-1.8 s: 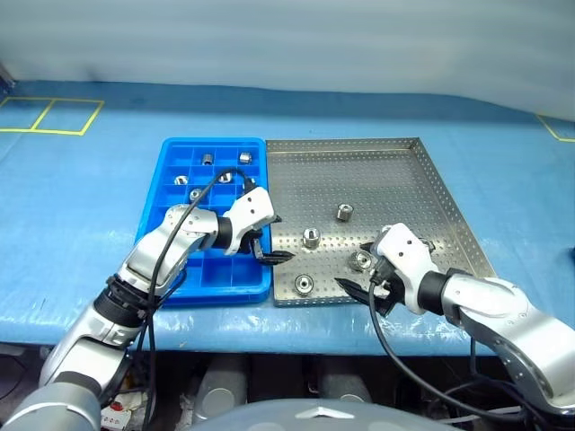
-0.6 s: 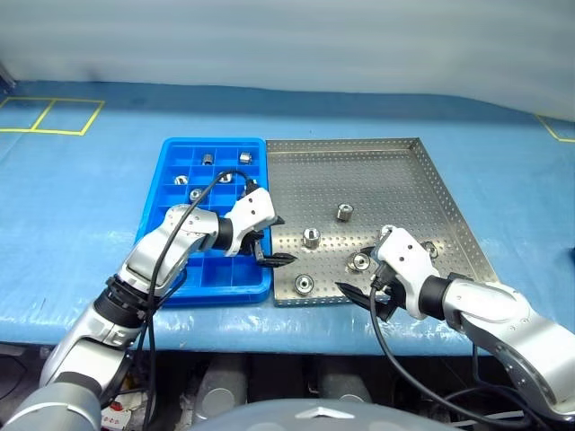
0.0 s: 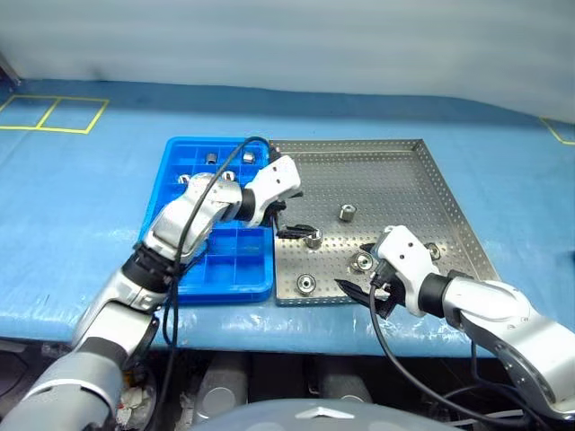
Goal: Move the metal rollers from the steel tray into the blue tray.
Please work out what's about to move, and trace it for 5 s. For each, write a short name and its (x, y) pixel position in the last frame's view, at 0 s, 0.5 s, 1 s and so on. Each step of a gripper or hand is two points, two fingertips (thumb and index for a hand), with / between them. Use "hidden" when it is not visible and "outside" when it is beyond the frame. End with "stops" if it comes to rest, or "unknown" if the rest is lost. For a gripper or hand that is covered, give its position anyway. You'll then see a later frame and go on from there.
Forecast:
metal roller: (314, 239) (311, 229) (308, 219) (304, 195) hidden hidden hidden (156, 228) (155, 229) (157, 228) (163, 225)
metal roller: (361, 262) (358, 261) (354, 259) (351, 259) hidden hidden hidden (349, 257) (344, 247) (335, 221) (309, 200)
metal roller: (348, 213) (344, 212) (339, 211) (340, 211) (351, 214) (359, 216) hidden hidden hidden hidden (337, 211)
metal roller: (390, 234) (386, 233) (382, 231) (384, 232) (395, 237) (404, 241) (393, 235) (381, 230) (375, 228) (376, 228) (382, 231)
metal roller: (429, 251) hidden hidden hidden hidden (442, 260) (430, 253) (417, 245) (411, 242) hidden hidden
metal roller: (306, 284) (303, 284) (300, 284) (300, 283) (308, 285) (314, 286) (306, 284) (299, 283) (294, 283) (295, 283) (299, 283)
left gripper: (303, 194)/(318, 231) (308, 200)/(318, 227) (313, 205)/(319, 224) (290, 192)/(296, 208) (235, 204)/(243, 221) (187, 213)/(197, 233) (258, 218)/(268, 244) (328, 223)/(339, 254) (355, 221)/(364, 251) (345, 203)/(355, 226) (317, 189)/(328, 203)
right gripper: (334, 279)/(359, 247) (333, 275)/(360, 244) (331, 271)/(361, 240) (316, 264)/(344, 231) (293, 265)/(316, 228) (274, 265)/(294, 226) (314, 275)/(343, 246) (353, 284)/(393, 267) (364, 283)/(407, 270) (350, 269)/(393, 253) (324, 256)/(362, 234)

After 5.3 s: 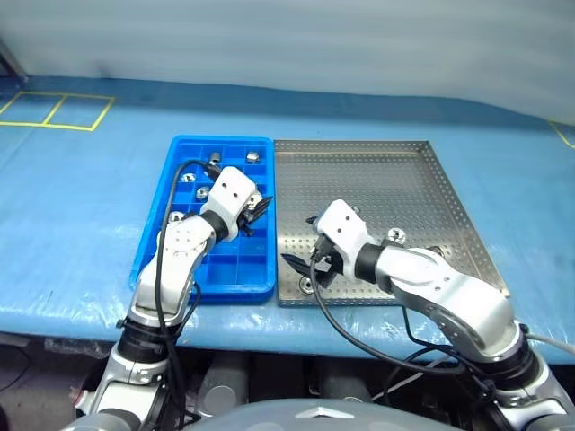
metal roller: (176, 219) hidden hidden hidden (164, 225) (152, 231) (147, 233) (147, 233) (147, 233) hidden (224, 203)
metal roller: (254, 200) (214, 224) (217, 233) hidden (191, 250) (181, 257) (177, 259) (177, 259) (189, 253) (218, 240) (243, 233)
metal roller: (352, 214) (370, 220) (371, 221) (359, 217) (340, 211) (329, 208) (324, 207) (330, 196) (296, 183) (208, 197) (199, 230)
metal roller: (395, 237) (414, 248) (415, 249) (403, 242) (385, 232) (374, 228) (369, 225) (369, 225) (382, 231) (414, 248) (443, 268)
metal roller: (434, 254) (452, 269) (453, 270) (441, 261) (422, 247) (410, 241) (405, 238) (405, 238) hidden (451, 269) (481, 295)
metal roller: (307, 285) (322, 287) (322, 288) (314, 287) (301, 284) (294, 284) (290, 284) (290, 284) (299, 284) (321, 287) (341, 295)
left gripper: (257, 189)/(272, 197) (212, 214)/(230, 215) (214, 220)/(240, 228) (269, 188)/(300, 203) (337, 171)/(365, 188) (326, 188)/(348, 195) (322, 196)/(341, 206) (328, 189)/(342, 199) (293, 177)/(311, 186) (204, 191)/(223, 198) (195, 224)/(212, 231)
right gripper: (281, 254)/(305, 220) (249, 275)/(268, 234) (255, 275)/(277, 236) (297, 268)/(329, 241) (340, 265)/(384, 252) (348, 265)/(394, 255) (347, 264)/(394, 254) (340, 256)/(386, 246) (308, 247)/(346, 228) (261, 254)/(283, 218) (244, 266)/(260, 224)

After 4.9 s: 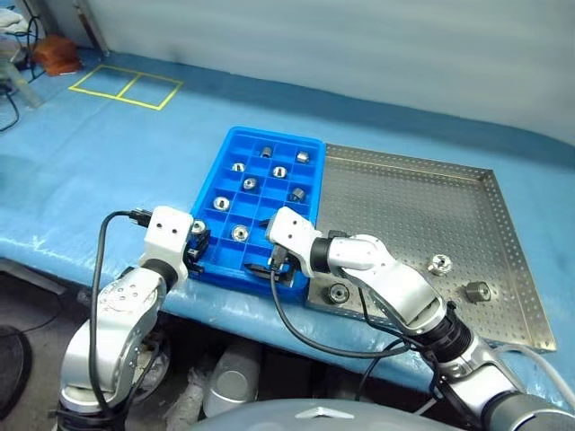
metal roller: (221, 204) (238, 199) (240, 199) (235, 199) (194, 215) (152, 230) (153, 229) (155, 227) (180, 216) (212, 206) (235, 200)
metal roller: (240, 233) (257, 231) (258, 231) (254, 231) (218, 242) (181, 254) (183, 253) (184, 252) (205, 244) (234, 235) (253, 231)
metal roller: (198, 229) (206, 234) hidden hidden hidden (145, 285) (146, 283) (148, 282) (168, 268) hidden hidden
metal roller: (439, 265) (460, 282) (463, 283) (461, 279) (418, 254) (376, 228) (367, 223) (356, 217) (295, 181) (272, 191) (277, 209)
metal roller: (477, 291) (499, 313) (501, 315) (499, 311) hidden hidden hidden (415, 245) (440, 262) (474, 289) (499, 313)
metal roller: (339, 294) (350, 301) (352, 301) (351, 300) (322, 292) (293, 285) (294, 285) (296, 285) (311, 287) (333, 295) (347, 299)
left gripper: (193, 224)/(210, 230) (201, 228)/(217, 238) (213, 218)/(241, 230) (234, 211)/(271, 227) (282, 220)/(315, 245) (330, 228)/(358, 262) (323, 226)/(353, 261) (317, 221)/(349, 256) (249, 198)/(286, 224) (224, 207)/(265, 225) (230, 208)/(271, 228)
right gripper: (243, 265)/(260, 223) (244, 269)/(261, 229) (266, 254)/(289, 219) (303, 237)/(335, 210) (340, 223)/(370, 209) (376, 208)/(404, 208) (361, 209)/(383, 208) (348, 212)/(365, 208) (285, 176)/(300, 168) (261, 189)/(274, 177) (262, 206)/(278, 191)

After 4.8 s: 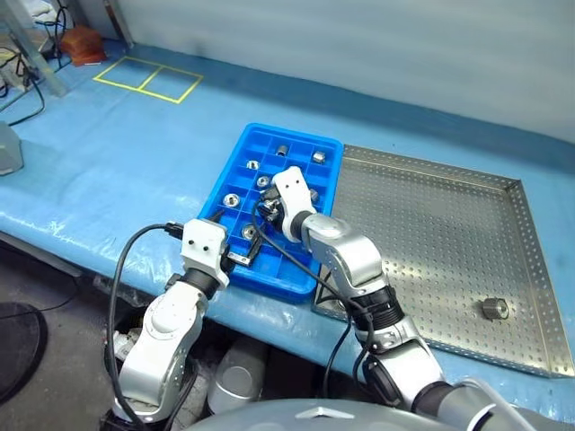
metal roller: (231, 200) (241, 198) (205, 207) (181, 217) (163, 225) (164, 224) (170, 221) (184, 215) (204, 209) (209, 207) (186, 215)
metal roller: (250, 232) (259, 230) (227, 236) (207, 244) (190, 251) (192, 250) (193, 250) hidden (227, 238) (237, 235) hidden
metal roller: hidden hidden (190, 256) (169, 268) (153, 278) (155, 277) (160, 273) (164, 268) hidden hidden (174, 266)
metal roller: (269, 207) (289, 214) (239, 208) (226, 217) (216, 224) (218, 223) (224, 222) (237, 219) (255, 217) (259, 216) (238, 218)
metal roller: (495, 309) (505, 319) hidden hidden hidden hidden hidden (291, 206) (275, 231) (282, 241) (274, 240)
metal roller: (347, 299) hidden (329, 292) (313, 289) (300, 286) (301, 286) (305, 287) (315, 289) (329, 293) (332, 295) (316, 291)
left gripper: (223, 210)/(264, 230) (241, 206)/(280, 226) (288, 206)/(329, 233) (310, 216)/(346, 249) (327, 224)/(359, 261) (317, 217)/(351, 252) (282, 208)/(318, 236) (230, 209)/(268, 230) (223, 221)/(261, 242) (243, 219)/(278, 244) (266, 219)/(298, 248)
right gripper: (257, 205)/(270, 191) (270, 207)/(289, 189) (385, 191)/(427, 184) (398, 212)/(434, 209) (410, 232)/(435, 232) (383, 219)/(404, 216) (338, 203)/(356, 196) (278, 204)/(294, 193) (256, 230)/(275, 215) (286, 239)/(311, 220) (315, 249)/(346, 233)

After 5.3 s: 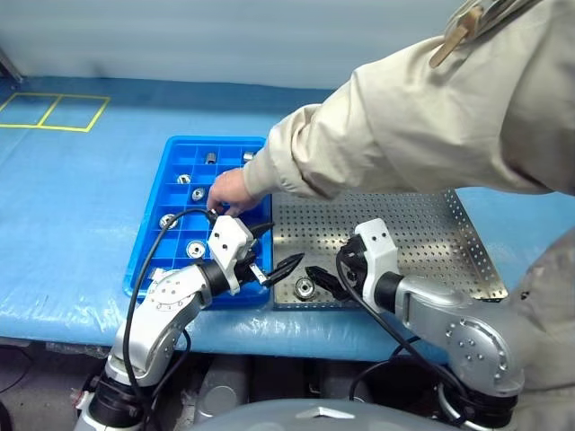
metal roller: (168, 222) (169, 221) (173, 219) (178, 217) (183, 215) (210, 207) (223, 203) (217, 205) (167, 222) (156, 227) (143, 235)
metal roller: (196, 250) (197, 248) (200, 247) (204, 245) (209, 243) (232, 237) (243, 234) (238, 235) hidden (184, 252) (173, 260)
metal roller: (159, 275) (160, 274) (163, 272) (164, 270) hidden hidden hidden hidden (156, 276) (148, 282) (137, 292)
metal roller: (221, 218) (315, 205) hidden hidden hidden hidden (403, 257) hidden (349, 233) (337, 230) hidden
metal roller: hidden hidden hidden (258, 240) (262, 240) (284, 239) hidden (290, 240) hidden hidden hidden
metal roller: (305, 287) (305, 287) (312, 277) (317, 252) (305, 214) (277, 212) (272, 214) (272, 213) (226, 217) (214, 219) (203, 224)
left gripper: (274, 224)/(305, 253) (270, 232)/(300, 261) (267, 233)/(296, 262) (255, 228)/(286, 255) (225, 218)/(261, 242) (217, 220)/(252, 243) (223, 218)/(260, 242) (244, 202)/(279, 230) (297, 196)/(323, 226) (305, 198)/(330, 228) (347, 207)/(366, 241)
right gripper: (305, 268)/(338, 254) (285, 288)/(313, 274) (296, 280)/(314, 267) (304, 253)/(318, 241) (292, 213)/(305, 200) (266, 210)/(278, 198) (264, 214)/(279, 197) (297, 191)/(330, 182) (347, 227)/(382, 226) (349, 238)/(391, 232) (338, 274)/(381, 263)
human hand: (226, 216)/(211, 214) (321, 209)/(314, 198) (437, 311)/(430, 300) (518, 383)/(509, 375) outside outside outside outside outside outside outside

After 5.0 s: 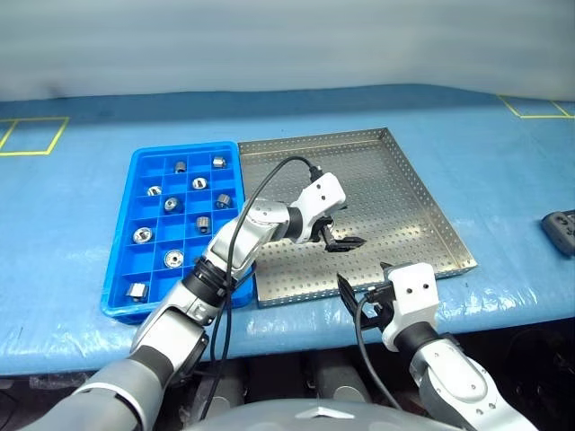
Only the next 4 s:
metal roller: (173, 260) (177, 259) (177, 259) (177, 259) (191, 251) hidden hidden (205, 245) (205, 245)
metal roller: (137, 292) (139, 291) (139, 291) (140, 291) (154, 280) hidden hidden (169, 270) (169, 270)
metal roller: hidden (332, 230) (329, 224) (327, 203) (262, 216) (209, 239) (216, 253) (222, 268) (225, 274)
metal roller: hidden (231, 245) (231, 245) hidden hidden (261, 241) stops
metal roller: (203, 224) (206, 224) (206, 224) (206, 224) (222, 219) (238, 215) stops
left gripper: (347, 207)/(366, 241) (348, 214)/(366, 232) (338, 213)/(353, 227) (331, 194)/(343, 207) (263, 206)/(280, 221) (210, 227)/(230, 243) (215, 215)/(238, 236) (219, 202)/(246, 228) (220, 187)/(248, 212)
right gripper: (338, 274)/(381, 263) (336, 272)/(379, 260) (336, 267)/(380, 256) (327, 255)/(370, 242) (301, 253)/(336, 232) (278, 251)/(306, 224) (291, 248)/(322, 223) (305, 245)/(339, 222) (324, 239)/(360, 219)

